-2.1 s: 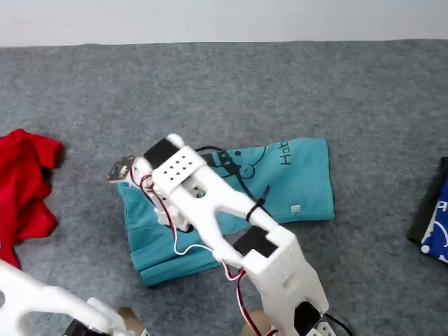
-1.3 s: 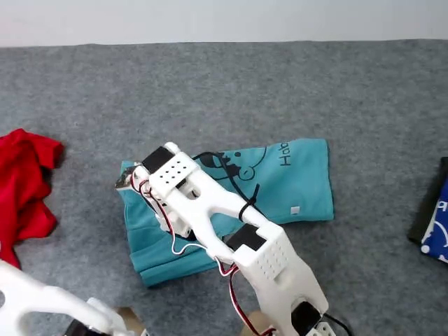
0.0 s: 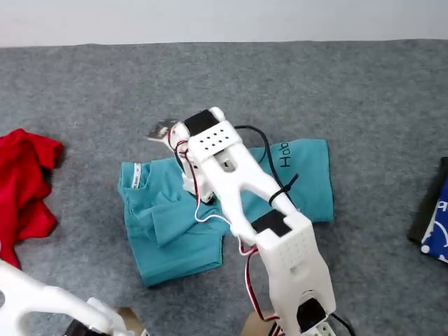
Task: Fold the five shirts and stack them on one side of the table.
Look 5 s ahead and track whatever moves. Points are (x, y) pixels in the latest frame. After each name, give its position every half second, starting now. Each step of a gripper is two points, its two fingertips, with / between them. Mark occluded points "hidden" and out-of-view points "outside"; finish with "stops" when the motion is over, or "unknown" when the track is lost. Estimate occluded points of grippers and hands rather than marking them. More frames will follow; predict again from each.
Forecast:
right gripper: (214, 203)/(207, 202) (190, 203)/(183, 207) (185, 207)/(176, 214) (186, 211)/(177, 219) (186, 213)/(177, 221) (185, 214)/(177, 223) (184, 217)/(176, 226) (187, 210)/(179, 220) (193, 200)/(185, 211) (198, 203)/(191, 212) (202, 217)/(198, 221)

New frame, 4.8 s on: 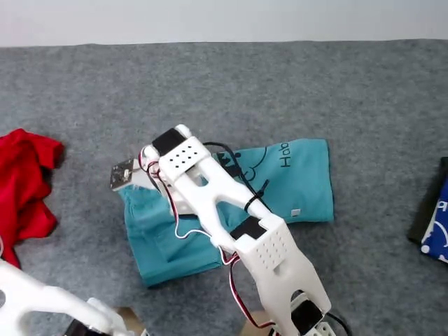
right gripper: (201, 208)/(196, 213) (202, 226)/(199, 229) (200, 228)/(196, 233) (207, 236)/(202, 241) (209, 238)/(203, 243) (199, 230)/(194, 235) (187, 237)/(183, 242) (189, 237)/(184, 242) (199, 222)/(193, 227) (225, 203)/(217, 207) (292, 183)/(280, 185)

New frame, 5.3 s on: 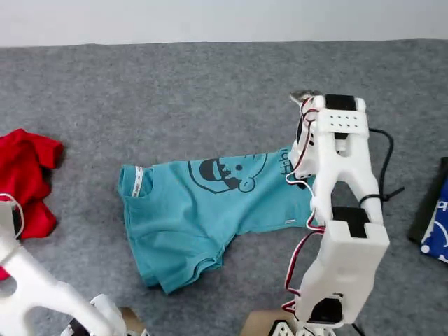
teal printed T-shirt: (215, 208) (215, 208) (219, 210) (229, 212) (236, 213) (236, 213) (236, 210) stops
right gripper: (313, 184)/(299, 186) (311, 197)/(302, 198) (319, 208)/(313, 209) (336, 214)/(330, 214) (341, 201)/(332, 200) (331, 176)/(321, 175) (323, 168)/(317, 168) (324, 162)/(318, 161) (322, 163)/(313, 162) (268, 162)/(257, 165) (219, 173)/(207, 178)

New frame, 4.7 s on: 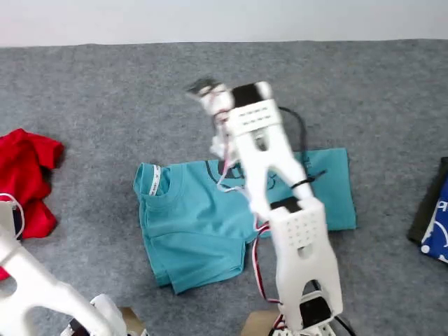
right gripper: (242, 168)/(230, 172) (204, 176)/(192, 182) (195, 172)/(186, 178) (185, 169)/(179, 173) (168, 177)/(162, 184) (160, 176)/(156, 181) (153, 167)/(150, 171) (165, 175)/(158, 183) (171, 176)/(163, 185) (200, 204)/(192, 214) (223, 240)/(216, 251)

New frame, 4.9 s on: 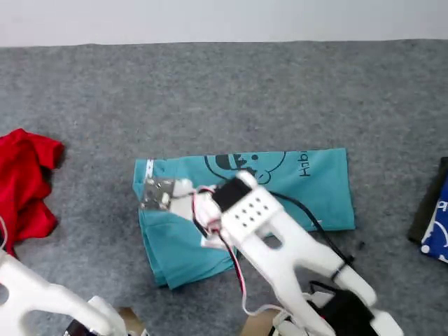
teal printed T-shirt: (235, 206) (235, 206) (235, 206) (235, 206) (235, 206) (235, 206) (237, 203) (241, 197) (243, 194) stops
right gripper: (224, 234)/(216, 245) (218, 264)/(214, 277) (217, 264)/(214, 284) (213, 262)/(212, 286) (208, 260)/(208, 283) (206, 265)/(206, 279) (203, 260)/(203, 266) (203, 236)/(202, 241) (207, 208)/(205, 213) (212, 191)/(207, 201) (246, 183)/(234, 195)

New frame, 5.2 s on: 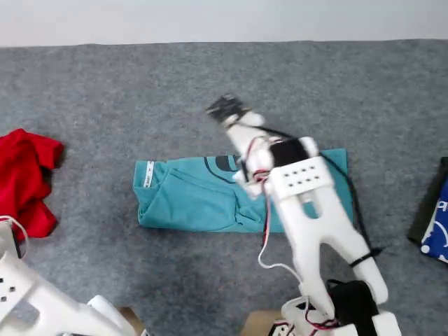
teal printed T-shirt: (244, 192) (244, 192) (244, 192) (245, 192) (247, 191) (288, 193) (266, 192) (235, 191) (230, 191) stops
right gripper: (266, 181)/(251, 192) (324, 180)/(305, 182) (335, 185)/(317, 184) (334, 189)/(322, 189) (334, 188)/(328, 188) (377, 195)/(371, 192) (311, 169)/(305, 169) (239, 171)/(234, 173) (207, 178)/(202, 182) (194, 174)/(187, 179) (193, 169)/(182, 178)

